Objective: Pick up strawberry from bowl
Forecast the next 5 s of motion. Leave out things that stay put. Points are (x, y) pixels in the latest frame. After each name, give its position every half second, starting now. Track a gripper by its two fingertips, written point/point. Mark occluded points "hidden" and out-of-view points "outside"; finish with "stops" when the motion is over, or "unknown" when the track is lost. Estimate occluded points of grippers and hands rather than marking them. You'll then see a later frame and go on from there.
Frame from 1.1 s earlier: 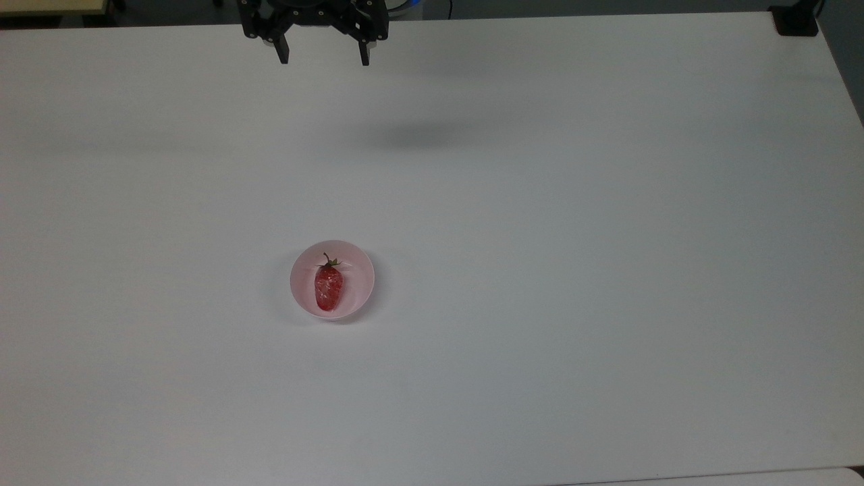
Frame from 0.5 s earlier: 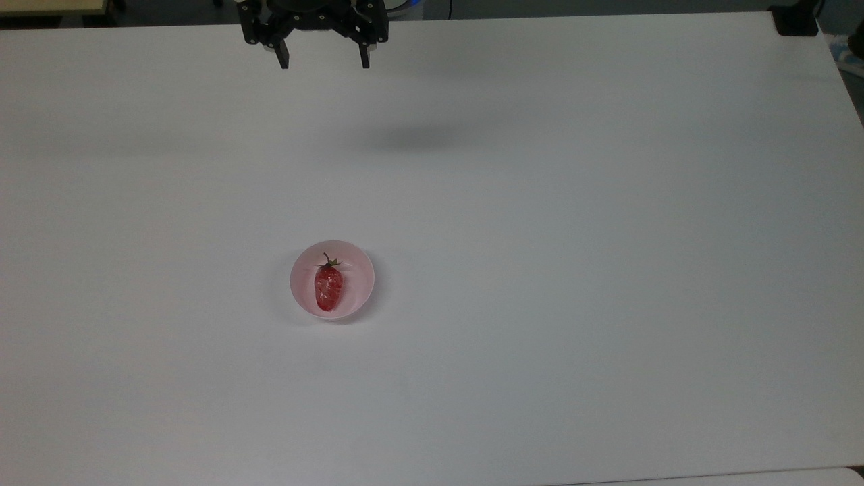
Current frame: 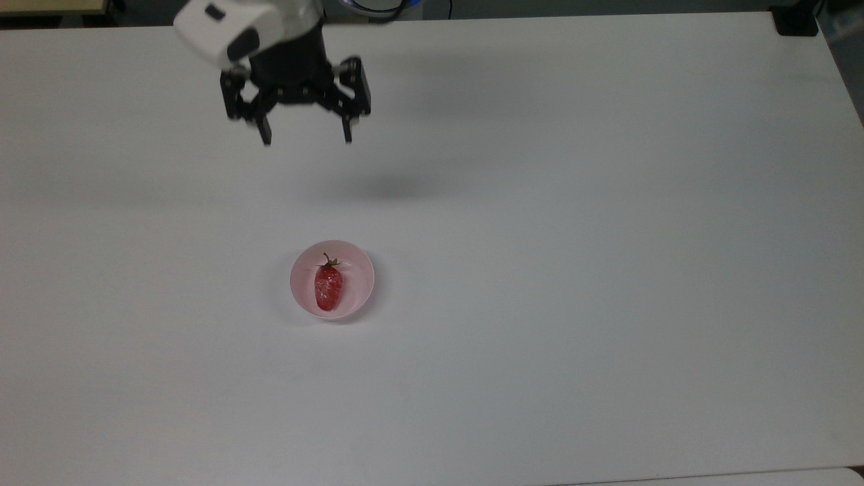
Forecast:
red strawberry: (328, 285) (328, 285) (329, 285) (331, 285) (329, 285) (326, 286) (329, 283) (299, 276) (226, 278) (167, 293) (173, 304)
gripper: (269, 142)/(343, 140) (275, 220)/(339, 217) (303, 267)/(356, 263) (316, 287)/(363, 282) (300, 289)/(343, 281) (311, 290)/(339, 284) (312, 290)/(339, 284) (302, 277)/(332, 272) (171, 271)/(204, 270) (152, 296)/(184, 295) (114, 291)/(185, 292)

